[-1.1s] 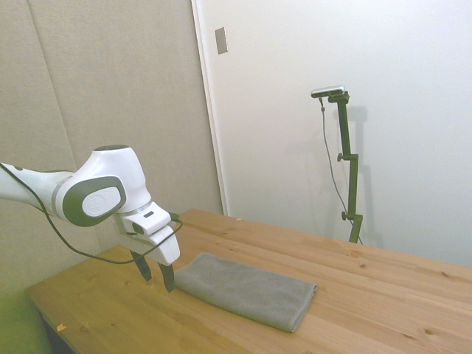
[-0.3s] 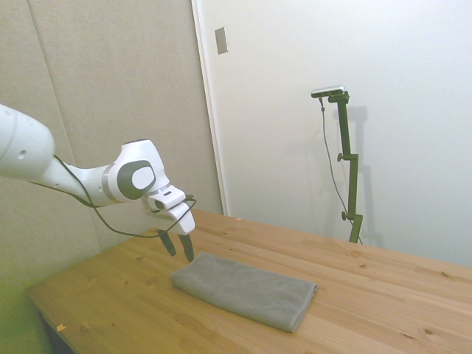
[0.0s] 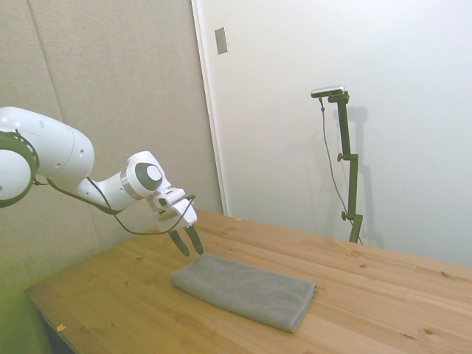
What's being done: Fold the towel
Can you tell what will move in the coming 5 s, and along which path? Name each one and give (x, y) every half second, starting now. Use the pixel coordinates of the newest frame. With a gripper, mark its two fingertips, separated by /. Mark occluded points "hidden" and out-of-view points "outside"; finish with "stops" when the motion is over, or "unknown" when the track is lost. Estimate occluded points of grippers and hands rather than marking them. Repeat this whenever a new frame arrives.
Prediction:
gray towel: (244, 290) (244, 290) (244, 290) (244, 290) (244, 290) (244, 289) (244, 288) (244, 286) (247, 280) (254, 279) (263, 281)
gripper: (199, 251)/(187, 253) (187, 255)/(177, 262) (193, 260)/(183, 268) (203, 261)/(194, 270) (208, 262)/(198, 271) (206, 261)/(197, 267) (201, 263)/(197, 266) (202, 255)/(202, 255) (222, 235)/(222, 235) (242, 229)/(242, 229) (259, 248)/(259, 248)

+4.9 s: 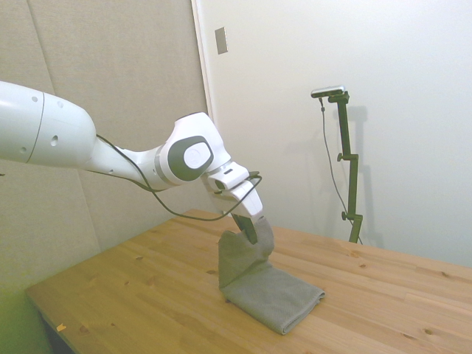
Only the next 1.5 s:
gray towel: (260, 279) (273, 288) (277, 291) (277, 296)
gripper: (255, 242)/(255, 242) (279, 265)/(279, 265) (285, 270)/(285, 270) (287, 271)/(278, 265)

